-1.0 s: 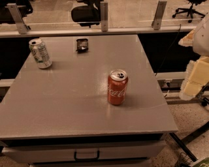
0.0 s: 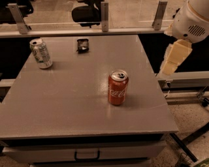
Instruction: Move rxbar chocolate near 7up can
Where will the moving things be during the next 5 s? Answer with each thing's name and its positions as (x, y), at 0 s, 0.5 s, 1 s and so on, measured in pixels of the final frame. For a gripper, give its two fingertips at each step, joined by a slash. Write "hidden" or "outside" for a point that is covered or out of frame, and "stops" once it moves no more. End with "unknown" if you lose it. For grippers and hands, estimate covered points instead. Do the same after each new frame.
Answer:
robot gripper: (161, 77)/(165, 33) (148, 60)/(154, 24) (134, 53)/(144, 23) (118, 51)/(134, 26) (102, 53)/(123, 33) (87, 52)/(114, 33) (76, 50)/(105, 34) (68, 49)/(99, 34) (66, 48)/(97, 35) (64, 45)/(95, 34) (64, 44)/(94, 34)

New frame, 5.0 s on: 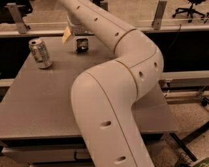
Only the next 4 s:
dark chocolate RXBAR: (82, 45) (82, 45) (82, 45) (82, 45) (81, 45) (79, 46) (74, 50) (70, 53) (64, 57)
robot gripper: (64, 44)/(94, 34) (67, 47)/(96, 38) (70, 50)/(98, 43) (74, 51)/(91, 46) (76, 49)/(88, 46) (74, 50)/(86, 46) (70, 53)/(81, 49) (66, 57)/(76, 51) (61, 61)/(71, 55)

